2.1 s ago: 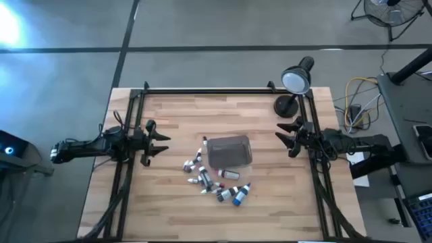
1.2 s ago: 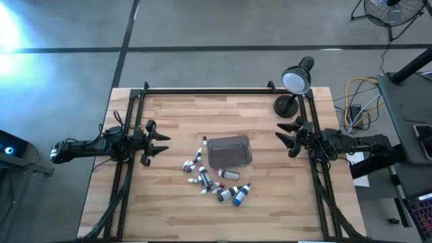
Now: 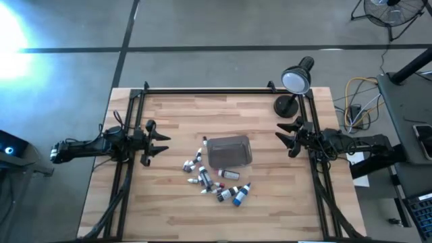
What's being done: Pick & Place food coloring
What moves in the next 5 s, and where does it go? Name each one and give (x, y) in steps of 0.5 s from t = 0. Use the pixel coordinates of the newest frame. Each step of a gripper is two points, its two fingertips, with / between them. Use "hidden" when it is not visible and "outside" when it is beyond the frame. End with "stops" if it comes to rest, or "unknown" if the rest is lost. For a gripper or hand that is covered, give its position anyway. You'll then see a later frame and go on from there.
blue food coloring bottle: (242, 194) (242, 194) (242, 194) (242, 194) (242, 194) (242, 194) (242, 194) (242, 194) (242, 194) (242, 193) (243, 179)
robot's right gripper: (275, 133)/(276, 125) (278, 128)/(276, 125) (282, 116)/(281, 117) (267, 138)/(266, 142) (260, 167)/(266, 169) (263, 186)/(265, 178) (260, 194)/(253, 185) (250, 191)/(243, 182) (248, 193)/(243, 187) (251, 190)/(247, 186) (255, 181)/(253, 177)

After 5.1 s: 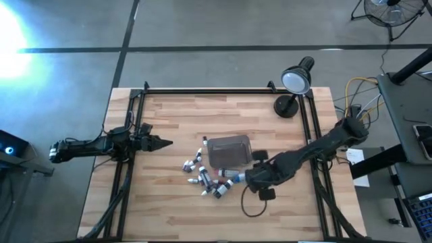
blue food coloring bottle: (244, 176) (231, 143) (224, 150) (217, 146) hidden hidden hidden hidden hidden hidden hidden
robot's right gripper: (254, 176)/(253, 171) (239, 152)/(241, 147) (242, 156)/(244, 150) (220, 157)/(219, 146) (217, 157)/(215, 147) (221, 160)/(219, 152) (231, 164)/(227, 156) (230, 159)/(226, 152) (232, 160)/(227, 153) (233, 157)/(229, 151) (221, 152)/(220, 147)

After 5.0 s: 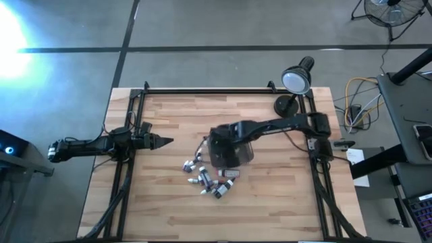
blue food coloring bottle: hidden (216, 135) (215, 139) (214, 143) (213, 144) (213, 144) (213, 144) (213, 144) (213, 136) (213, 129) (213, 127)
gray plastic container: (231, 151) (230, 151) (230, 150) (230, 150) (230, 150) (230, 150) (230, 150) (230, 149) (229, 142) (228, 137) (228, 136)
robot's right gripper: (221, 152)/(220, 147) (213, 136)/(216, 132) (214, 140)/(216, 137) (210, 145)/(213, 140) (211, 144)/(216, 137) (235, 160)/(236, 151) (236, 169)/(237, 159) (227, 168)/(227, 159) (225, 157)/(226, 148) (222, 149)/(223, 140) (227, 172)/(226, 163)

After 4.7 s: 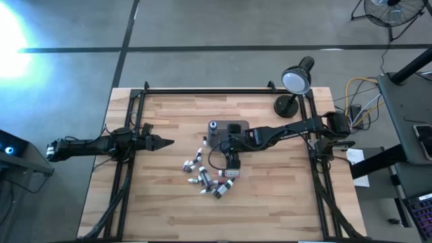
pink food coloring bottle: (228, 173) (228, 173) hidden hidden hidden hidden (224, 156) stops
robot's right gripper: (223, 155)/(223, 145) (225, 176)/(225, 166) (219, 178)/(219, 168) (220, 179)/(220, 170) (222, 175)/(222, 169) (212, 153)/(217, 150) (222, 153)/(228, 151) (222, 156)/(228, 154) (222, 157)/(227, 155) (220, 163)/(229, 160) (226, 159)/(234, 158)

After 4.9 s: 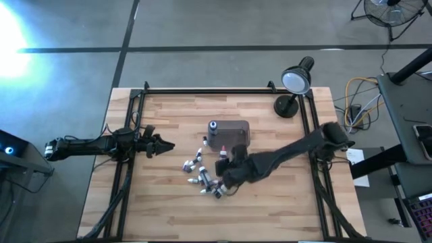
pink food coloring bottle: (223, 158) (223, 166) (223, 167) (224, 167) (227, 169) (230, 171) (230, 172) (232, 172) (232, 161) (233, 155) (234, 158)
robot's right gripper: (224, 159)/(232, 158) (219, 160)/(231, 160) (218, 159)/(229, 159) (221, 158)/(229, 157) (222, 156)/(224, 156) (225, 161)/(228, 160) (219, 167)/(229, 162) (223, 166)/(229, 163) (222, 150)/(226, 148) (234, 155)/(239, 153) (234, 153)/(240, 152)

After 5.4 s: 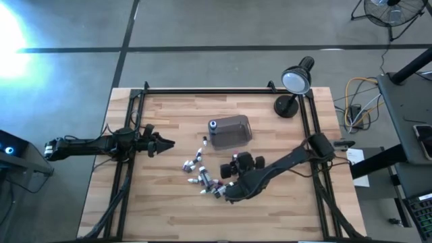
pink food coloring bottle: (236, 161) (236, 162) (234, 167) (236, 161) (238, 155) (240, 150) (240, 152) (241, 160) (243, 168) (244, 176) (244, 176)
robot's right gripper: (233, 156)/(239, 155) (237, 169)/(244, 169) (230, 163)/(241, 165) (236, 167)/(243, 167) (234, 156)/(239, 155) (236, 149)/(241, 147) (235, 153)/(241, 151) (238, 168)/(244, 167) (235, 173)/(246, 169) (235, 171)/(245, 165) (238, 171)/(245, 166)

